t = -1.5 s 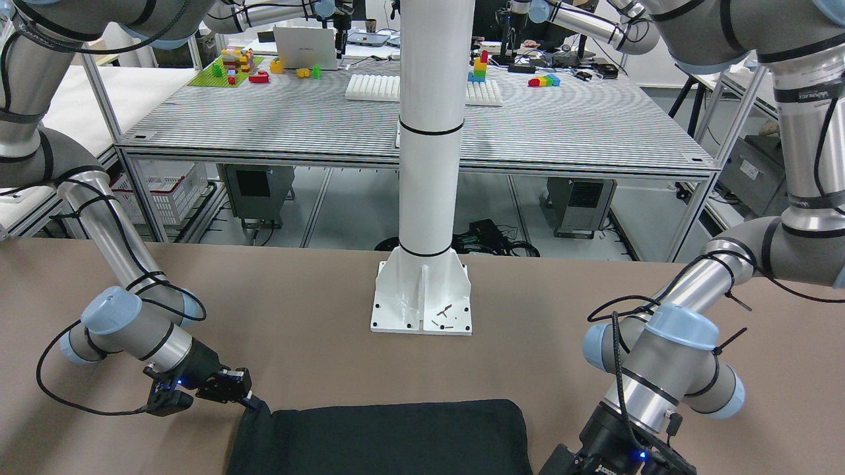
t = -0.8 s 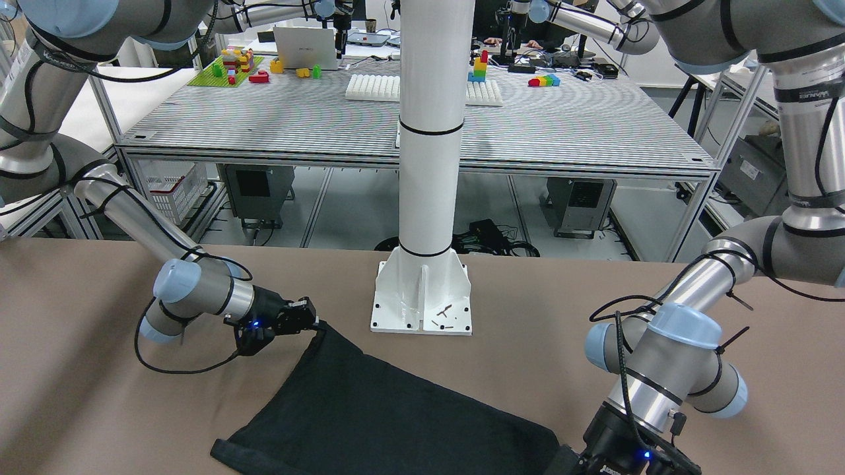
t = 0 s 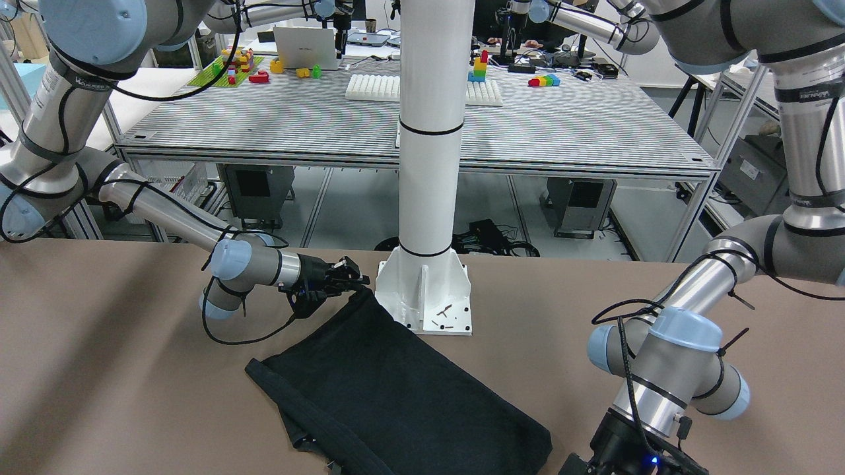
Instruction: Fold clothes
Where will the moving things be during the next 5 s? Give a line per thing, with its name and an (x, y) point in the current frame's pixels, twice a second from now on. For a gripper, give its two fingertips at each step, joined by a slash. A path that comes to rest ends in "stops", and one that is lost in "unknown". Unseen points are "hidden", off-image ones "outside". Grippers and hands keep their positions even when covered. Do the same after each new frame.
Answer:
left gripper: (370, 281)/(364, 288) (337, 309)/(322, 322) (304, 337)/(280, 356) (280, 359)/(251, 379) (260, 379)/(230, 394) (241, 399)/(208, 409) (235, 405)/(202, 415) (234, 407)/(201, 417) (231, 409)/(198, 417) (228, 410)/(196, 418) (225, 412)/(192, 420)
right gripper: outside outside outside outside outside (527, 430)/(561, 446) (526, 434)/(559, 448) (526, 439)/(556, 450) (527, 436)/(549, 444) (530, 432)/(540, 438) (531, 430)/(536, 434)

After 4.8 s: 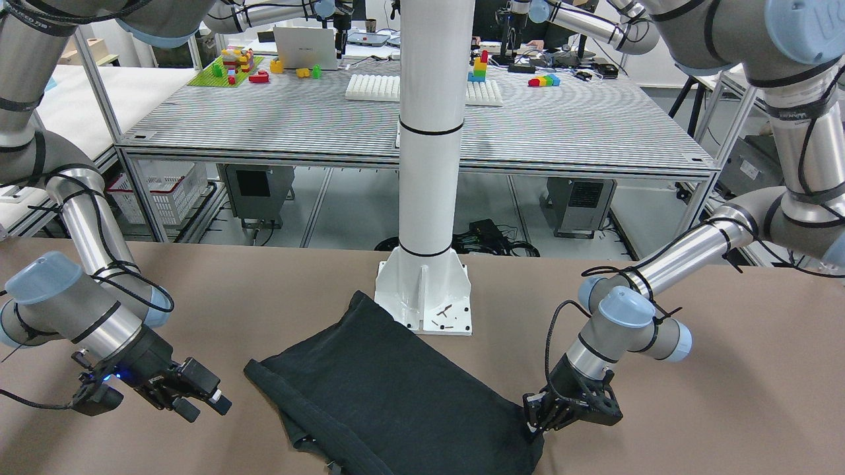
black garment: (389, 401) (401, 412) (413, 422) (424, 433) stops
left gripper: (227, 410)/(194, 418) (224, 415)/(191, 422) (220, 419)/(187, 426) (217, 423)/(184, 430) (226, 425)/(192, 432) (241, 432)/(207, 438) (274, 454)/(241, 457) (302, 474)/(271, 474) outside outside outside

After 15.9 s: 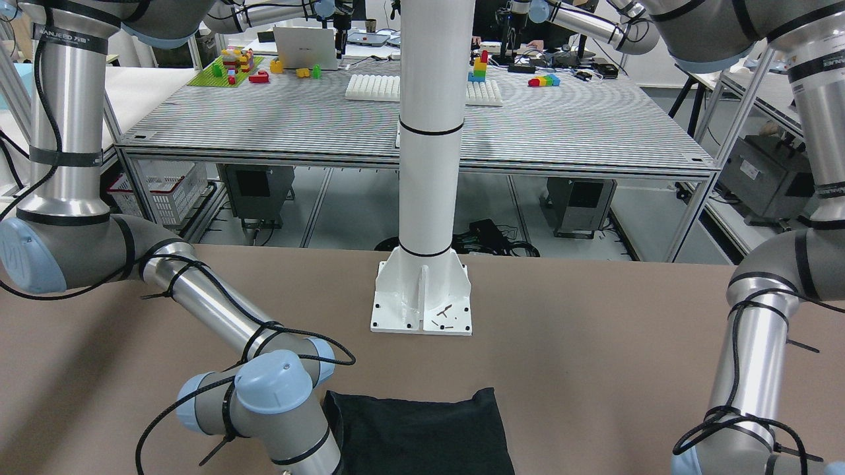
black garment: (412, 437) (412, 437) (412, 437) (412, 437) (412, 437) (412, 437) (412, 437) (413, 437) (424, 438) (431, 437) (432, 434)
left gripper: outside outside outside (356, 458)/(321, 468) (364, 413)/(327, 426) (377, 401)/(339, 412) (376, 411)/(340, 420) (375, 421)/(342, 426) (377, 424)/(360, 427) (381, 420)/(374, 423) (389, 409)/(383, 412)

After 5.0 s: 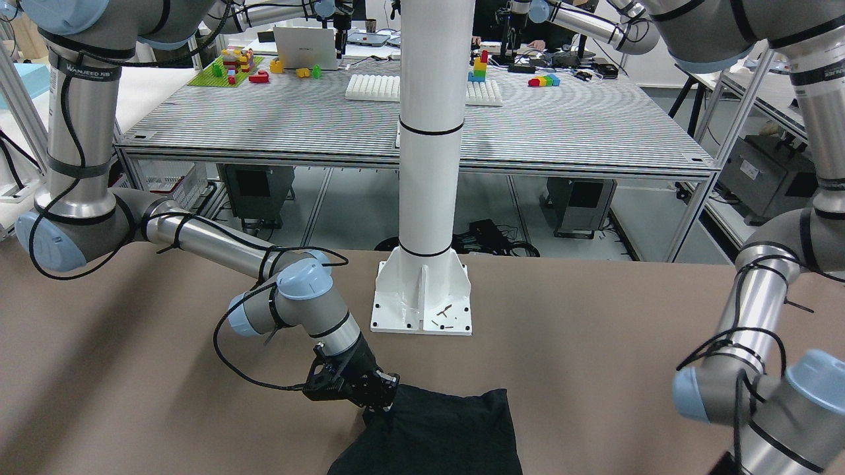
black garment: (432, 434) (429, 435) (426, 436) (424, 436) (422, 437) (420, 438) (420, 438) (420, 438) (418, 438) (413, 436) (401, 423)
left gripper: (389, 409)/(383, 412) (385, 412)/(378, 415) (380, 416)/(373, 418) (377, 416)/(370, 418) (373, 416)/(367, 418) (371, 415)/(364, 418) (371, 414)/(364, 417) (371, 413)/(364, 416) (370, 412)/(364, 415) (369, 406)/(362, 408) (365, 375)/(358, 377)
right gripper: outside outside (493, 406)/(522, 426) (482, 397)/(512, 414) (471, 389)/(502, 402) (463, 383)/(494, 394) (463, 385)/(491, 396) (463, 386)/(488, 398) (464, 387)/(480, 394) (465, 384)/(470, 387) (464, 373)/(469, 376)

